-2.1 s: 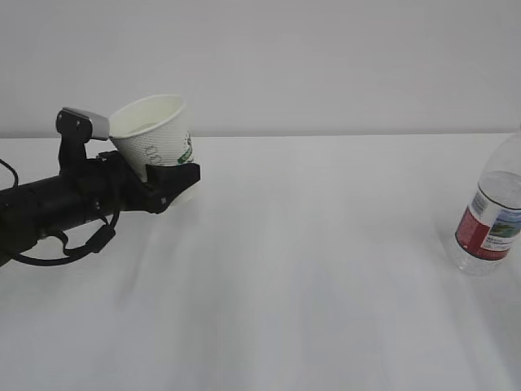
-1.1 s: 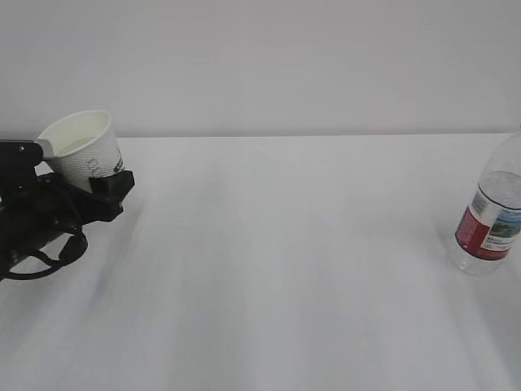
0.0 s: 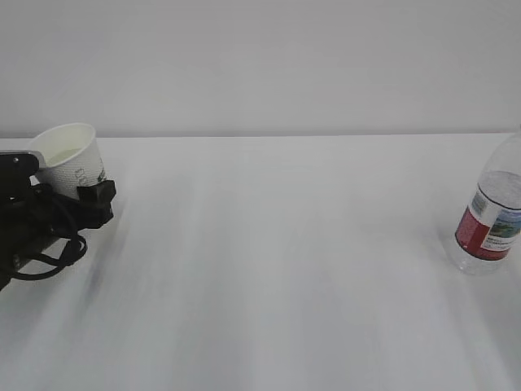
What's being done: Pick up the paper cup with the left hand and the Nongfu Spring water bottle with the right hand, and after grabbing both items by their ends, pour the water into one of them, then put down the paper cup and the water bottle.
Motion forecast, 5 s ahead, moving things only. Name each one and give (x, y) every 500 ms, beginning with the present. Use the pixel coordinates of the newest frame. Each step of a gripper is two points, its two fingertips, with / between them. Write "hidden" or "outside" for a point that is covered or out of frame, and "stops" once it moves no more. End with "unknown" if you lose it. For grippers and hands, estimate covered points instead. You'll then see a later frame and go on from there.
white paper cup: (71, 169) (78, 189) (78, 190) (78, 190) (78, 192) stops
robot's left gripper: (81, 186)/(114, 185) (84, 203)/(117, 203) (85, 203)/(117, 203) (84, 203)/(118, 203) (82, 203)/(120, 203) (79, 201)/(123, 198) (79, 200)/(123, 197) (74, 215)/(119, 212) (72, 221)/(115, 218) (59, 230)/(102, 228) (45, 229)/(88, 227)

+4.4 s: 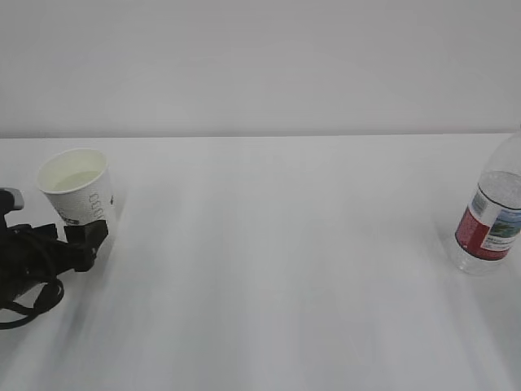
robot's left gripper: (61, 229)/(104, 227) (46, 233)/(90, 231) (34, 169)/(77, 169) (6, 117)/(50, 115) outside/(21, 100) outside outside outside stops

